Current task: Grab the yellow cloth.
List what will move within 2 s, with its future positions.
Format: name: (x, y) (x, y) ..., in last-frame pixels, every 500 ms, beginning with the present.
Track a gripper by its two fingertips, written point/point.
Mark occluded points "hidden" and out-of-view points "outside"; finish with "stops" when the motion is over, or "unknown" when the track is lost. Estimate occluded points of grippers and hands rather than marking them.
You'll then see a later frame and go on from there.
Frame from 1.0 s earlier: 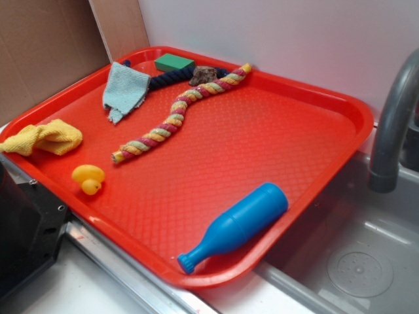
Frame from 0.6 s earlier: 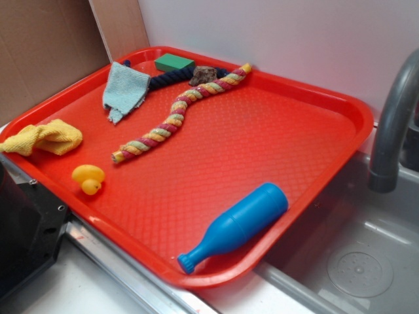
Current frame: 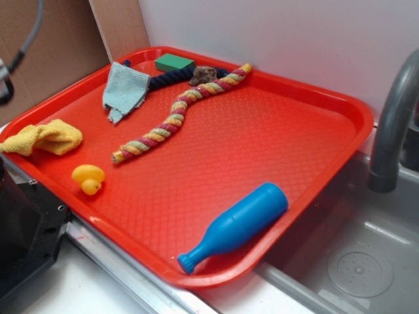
yellow cloth: (44, 137) (44, 137) (44, 140) (47, 136) (70, 67)
robot's right gripper: outside/(9, 96) (20, 124)/(37, 146) (42, 141)/(55, 164) (47, 146)/(55, 159) (72, 63)/(79, 70)

